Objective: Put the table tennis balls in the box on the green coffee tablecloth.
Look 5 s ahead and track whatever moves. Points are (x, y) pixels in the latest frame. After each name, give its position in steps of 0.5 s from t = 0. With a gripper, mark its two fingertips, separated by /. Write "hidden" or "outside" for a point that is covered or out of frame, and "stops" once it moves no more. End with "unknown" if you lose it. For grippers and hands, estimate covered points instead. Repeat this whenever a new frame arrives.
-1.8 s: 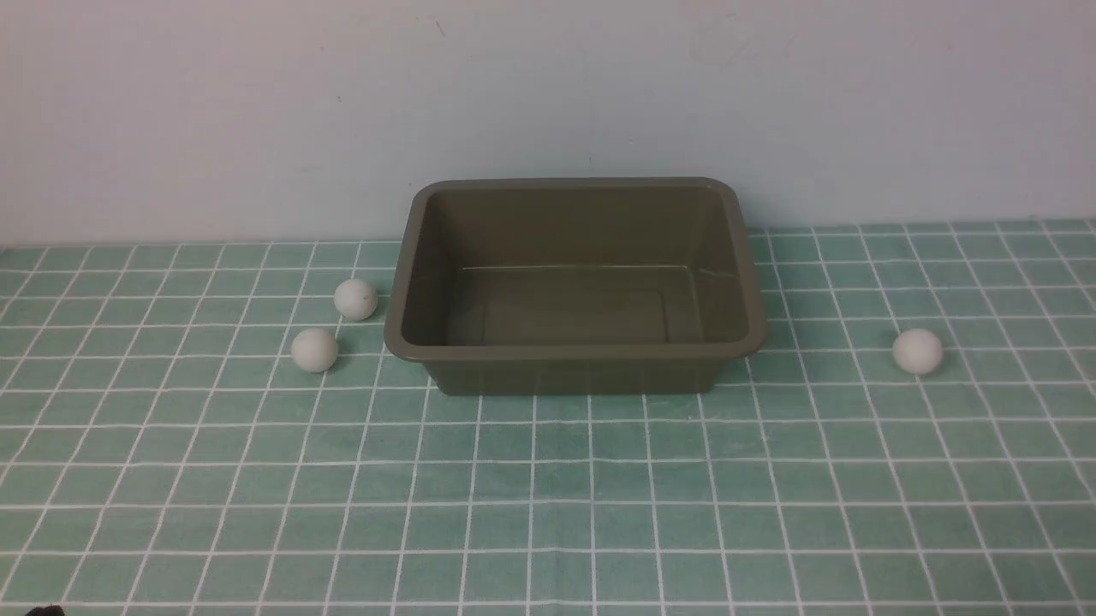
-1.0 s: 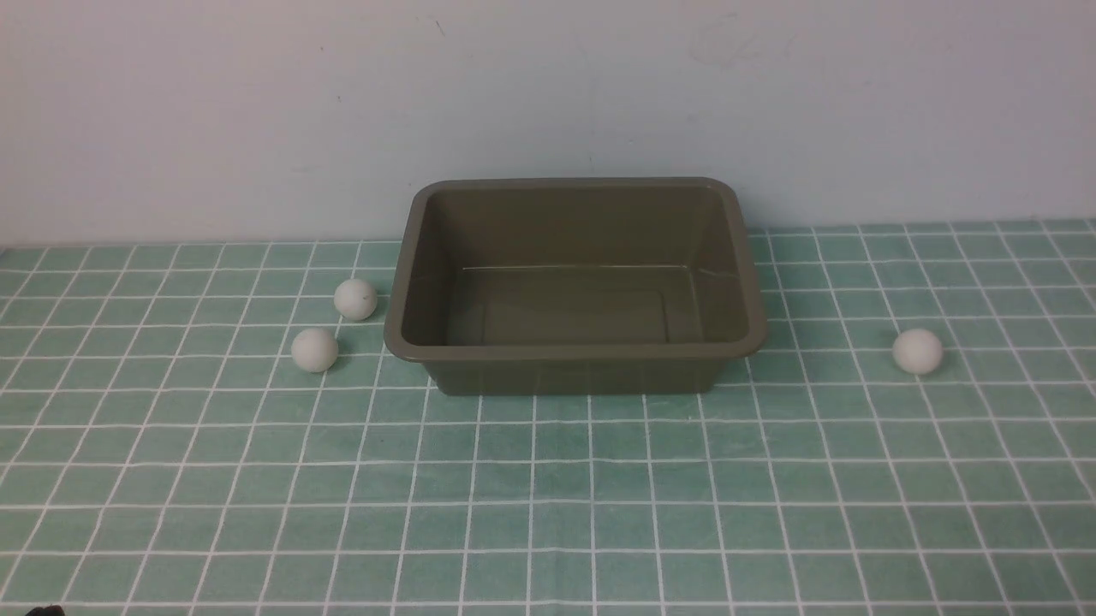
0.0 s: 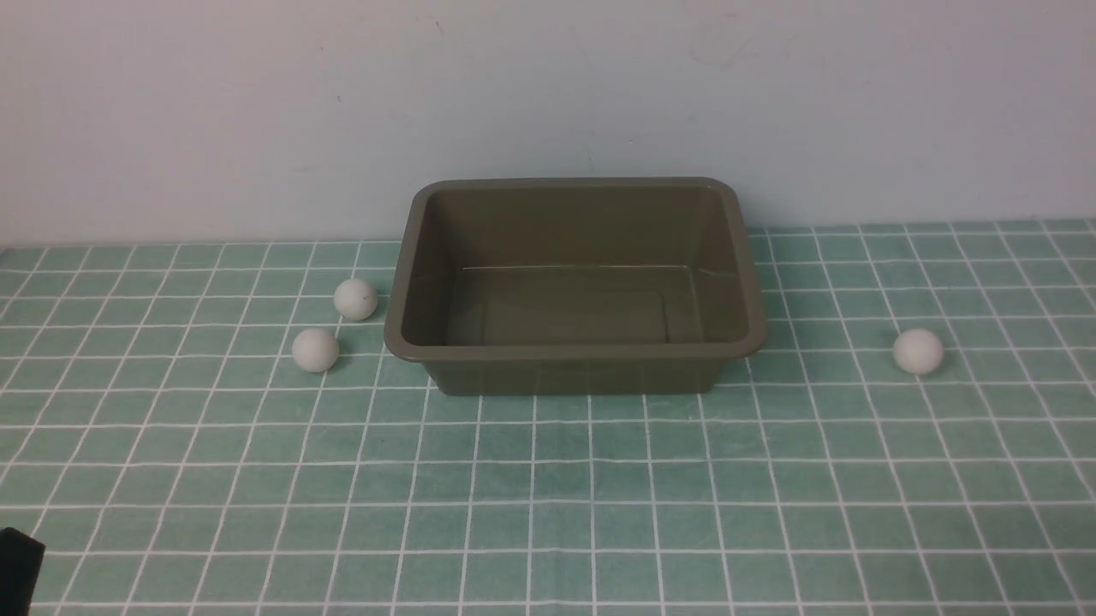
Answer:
white table tennis ball: (315, 349) (315, 349) (315, 349) (315, 349) (315, 349) (315, 349) (315, 349) hidden (320, 354) (397, 262) (458, 236)
robot's left gripper: (20, 547)/(20, 547) outside outside (170, 344)/(179, 346) (253, 306)/(288, 318) (284, 291)/(318, 303) (300, 309)/(339, 323) (309, 343)/(341, 353) (271, 266)/(307, 276) (469, 236)/(501, 258) (489, 252)/(520, 278)
robot's right gripper: outside outside outside outside outside outside outside outside (1073, 228)/(1074, 228) (962, 270)/(962, 270) (931, 279)/(950, 275)

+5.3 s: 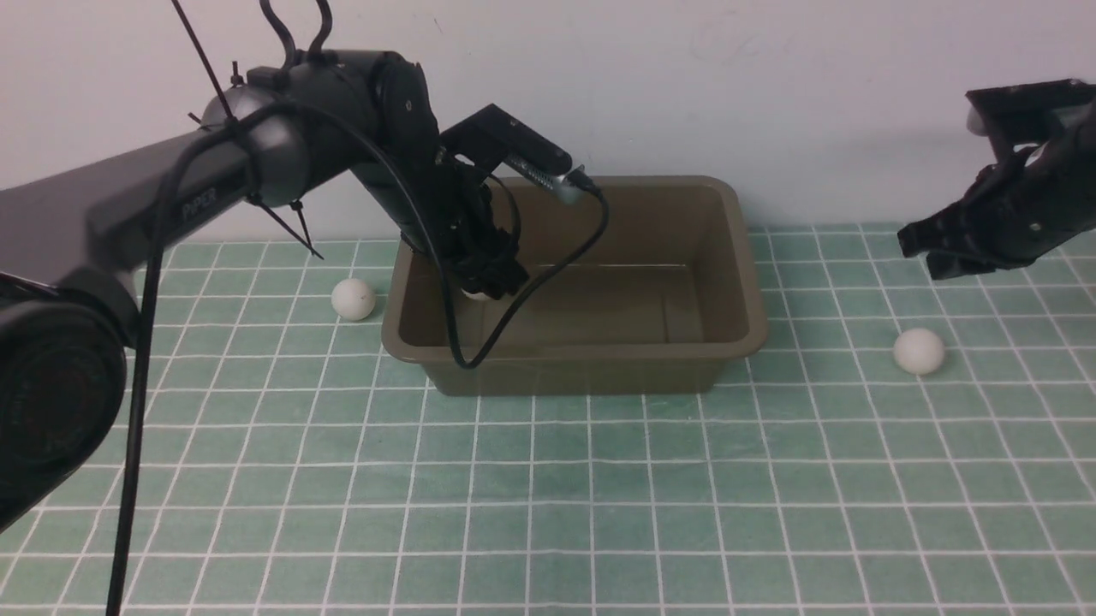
white table tennis ball: (479, 281) (534, 310) (567, 308) (570, 299) (573, 290) (582, 286) (590, 290) (587, 290) stops
white table tennis ball: (918, 351) (918, 351) (925, 352) (836, 292) (747, 231) (689, 214) (679, 272) (675, 312) (676, 306) (670, 289) (673, 303)
white table tennis ball: (354, 299) (354, 299) (354, 299) (353, 299) (352, 298) (351, 298) (354, 300) (354, 308) (341, 317) (325, 318) (313, 214)
robot's left gripper: (488, 240)/(530, 273) (466, 203)/(505, 238) (463, 190)/(505, 225) (359, 174)/(403, 209) (214, 189)/(265, 198) (290, 273)/(333, 280) (333, 287)/(373, 291) (342, 291)/(372, 297) (338, 303)/(364, 308) (305, 252)/(333, 260) (435, 173)/(465, 185)
robot's right gripper: (923, 285)/(972, 277) (905, 340)/(964, 334) (892, 366)/(950, 361) (895, 362)/(935, 359) (847, 253)/(887, 250) (658, 227)/(694, 220) (645, 251)/(684, 241) (641, 216)/(684, 205) (673, 72)/(723, 56) (733, 31)/(789, 8) outside

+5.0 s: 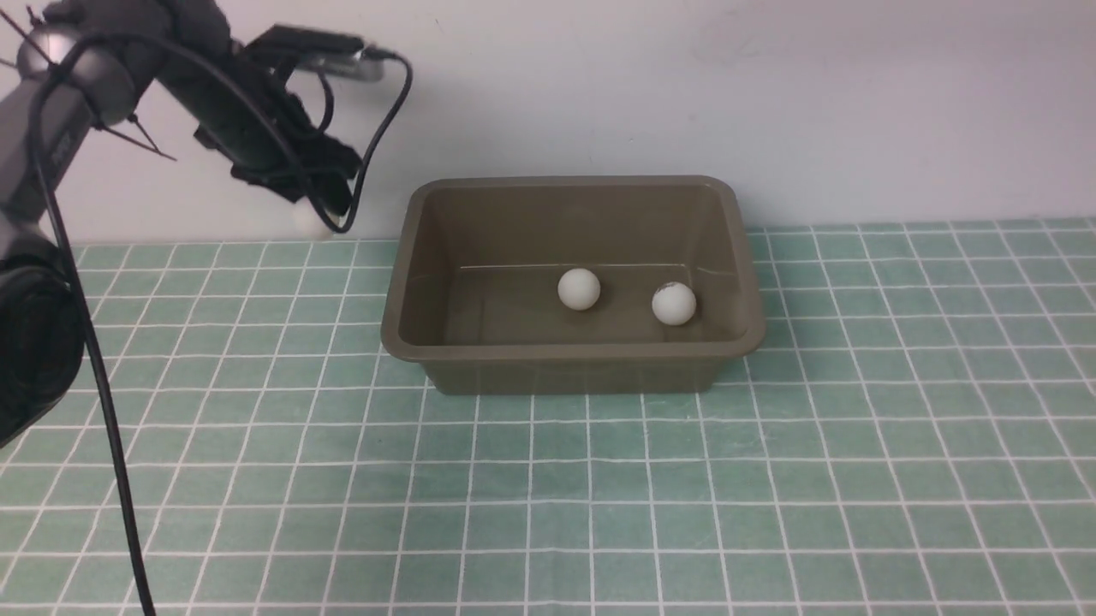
white table tennis ball: (313, 214) (485, 226) (502, 285) (501, 316) (514, 333) (538, 338) (572, 335) (591, 332) stops
robot's left gripper: (435, 173)/(465, 185) (506, 277)/(533, 291) (505, 279)/(533, 293) (503, 275)/(535, 293) (516, 209)/(526, 214) (554, 89)/(554, 89) outside outside outside outside outside

